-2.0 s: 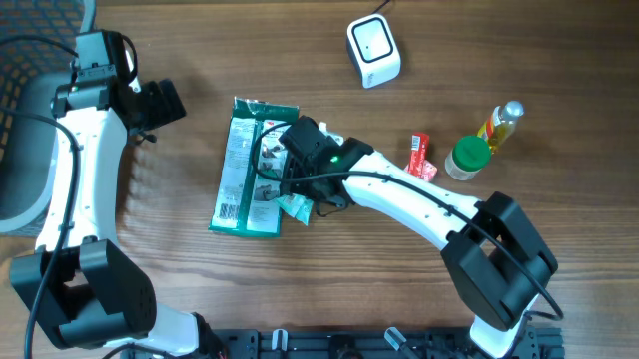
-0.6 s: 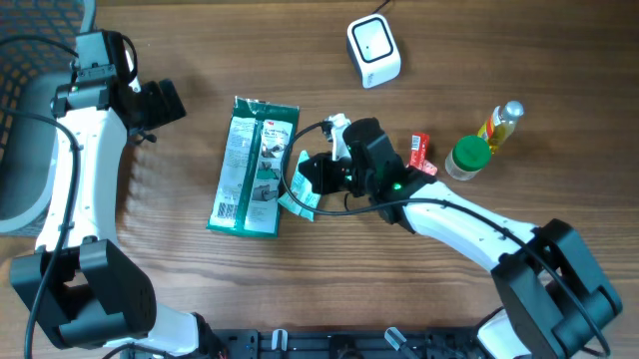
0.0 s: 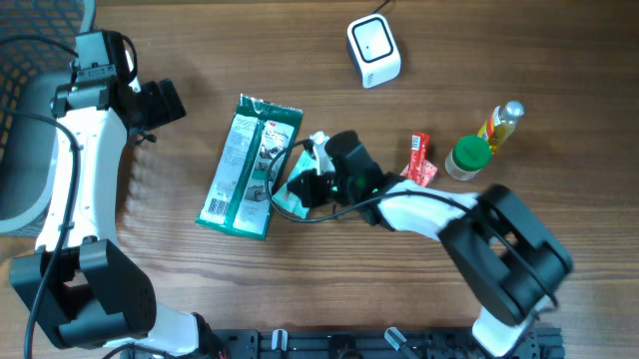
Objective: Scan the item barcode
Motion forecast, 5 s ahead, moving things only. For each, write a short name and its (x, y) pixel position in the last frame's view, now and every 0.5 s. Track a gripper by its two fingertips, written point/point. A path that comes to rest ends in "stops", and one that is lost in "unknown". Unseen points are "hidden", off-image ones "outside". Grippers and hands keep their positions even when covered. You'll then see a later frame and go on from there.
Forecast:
small light teal pouch: (299, 185) (298, 186) (298, 186) (302, 185) (306, 184) (306, 184) (306, 184) (306, 183) (307, 185) (315, 193) (322, 200)
robot's right gripper: (289, 185)/(289, 185) (281, 189)/(281, 189) (277, 181)/(278, 181) (306, 195)/(306, 195) (301, 161)/(301, 161) (312, 169)/(312, 169) (304, 153)/(331, 141) (321, 160)/(349, 145) (302, 151)/(330, 131) (321, 188)/(344, 175) (355, 209)/(358, 208)

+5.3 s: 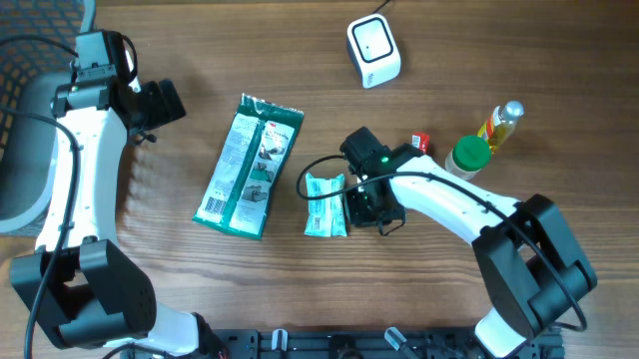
small light teal pouch: (326, 204) (320, 208) (316, 210) (315, 208) (315, 208) (315, 204) (313, 187) (313, 183) (313, 183) (335, 120) (362, 41)
robot's right gripper: (357, 222)/(364, 221) (309, 246)/(320, 244) (323, 188)/(349, 175) (325, 199)/(350, 186) (327, 204)/(348, 192) (332, 201)/(334, 200) (331, 175)/(332, 175) (332, 177)/(334, 176) (332, 177)/(334, 176) (351, 97)/(352, 96) (365, 28)/(366, 27)

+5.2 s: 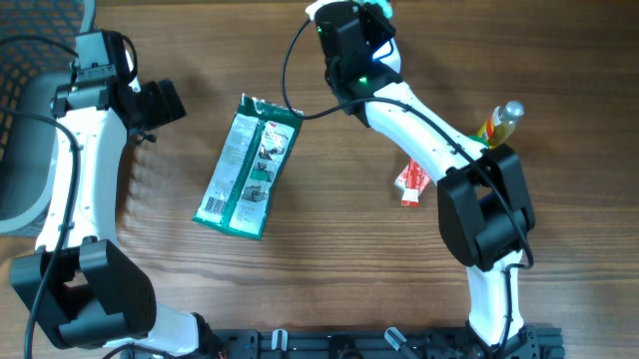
small light teal pouch: (373, 9) (383, 18) hidden hidden (384, 207) (391, 204) (402, 199) stops
small pink patterned packet: (416, 177) (416, 177) (416, 177) (417, 175) (419, 172) hidden hidden (424, 159) stops
robot's right gripper: (378, 7)/(379, 6) (382, 29)/(383, 28) (372, 48)/(373, 47) (381, 161)/(382, 160) (363, 170)/(381, 165) (350, 214)/(365, 212) (328, 186)/(345, 184) (267, 172)/(275, 169) (256, 199)/(260, 197) (285, 189)/(290, 187) (272, 178)/(277, 175)

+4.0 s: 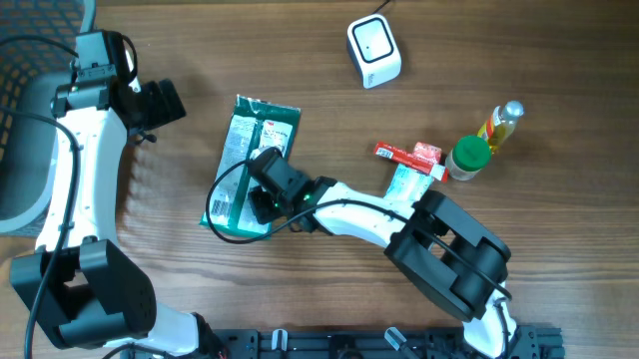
large green and white packet: (251, 167) (256, 167) (261, 168) (265, 169) (269, 168) (281, 163) (293, 160) stops
robot's left gripper: (129, 125)/(176, 105) (129, 125)/(176, 105) (129, 125)/(176, 105) (129, 125)/(176, 105) (129, 125)/(176, 105) (129, 125)/(176, 105) (129, 125)/(176, 105) (129, 125)/(176, 105) (129, 125)/(176, 105) (129, 125)/(176, 105) (109, 114)/(158, 95)
robot's right gripper: (256, 199)/(260, 197) (285, 189)/(290, 187) (272, 178)/(277, 175) (267, 169)/(268, 168) (282, 164)/(284, 163) (301, 161)/(303, 160) (311, 158)/(329, 154) (321, 165)/(346, 159) (323, 168)/(347, 160) stops

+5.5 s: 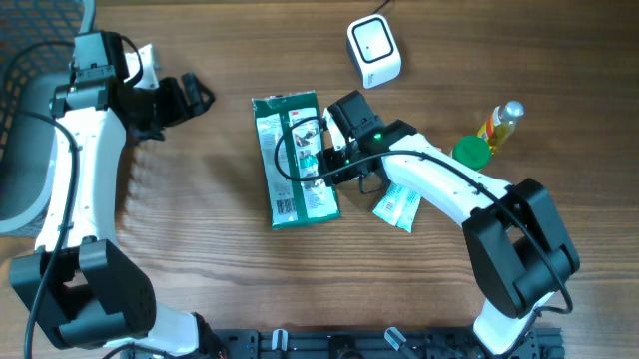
robot's left gripper: (173, 116)/(213, 97) (190, 112)/(220, 93) (245, 113)/(245, 113) (269, 133)/(269, 133) (267, 160)/(267, 160) (268, 169)/(271, 168) (268, 169)/(271, 168) (268, 169)/(271, 168) (256, 161)/(262, 158) (185, 137)/(222, 113) (185, 137)/(222, 113)
robot's right gripper: (320, 172)/(344, 163) (320, 172)/(344, 164) (320, 172)/(344, 164) (320, 175)/(343, 167) (319, 176)/(344, 168) (313, 173)/(338, 165) (298, 182)/(313, 181) (290, 179)/(302, 181) (299, 184)/(300, 184) stops

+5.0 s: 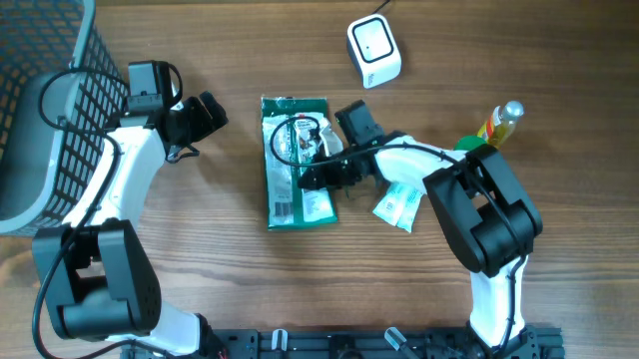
large green and white packet: (299, 164) (321, 87) (355, 20) (348, 19) (343, 27) (354, 85) (358, 140) (350, 152) (342, 165) stops
robot's left gripper: (185, 137)/(222, 113) (185, 137)/(222, 113) (185, 137)/(222, 113) (185, 137)/(222, 113) (185, 137)/(222, 113) (185, 137)/(222, 113) (185, 137)/(222, 113) (185, 137)/(222, 113) (185, 137)/(222, 113) (185, 137)/(222, 113) (152, 100)/(195, 75)
robot's right gripper: (301, 185)/(301, 185) (341, 106)/(342, 105) (352, 3)/(353, 3) (354, 15)/(355, 14) (347, 47)/(347, 47) (360, 109)/(361, 108) (351, 173)/(374, 170) (344, 167)/(388, 162) (331, 139)/(375, 134) stops

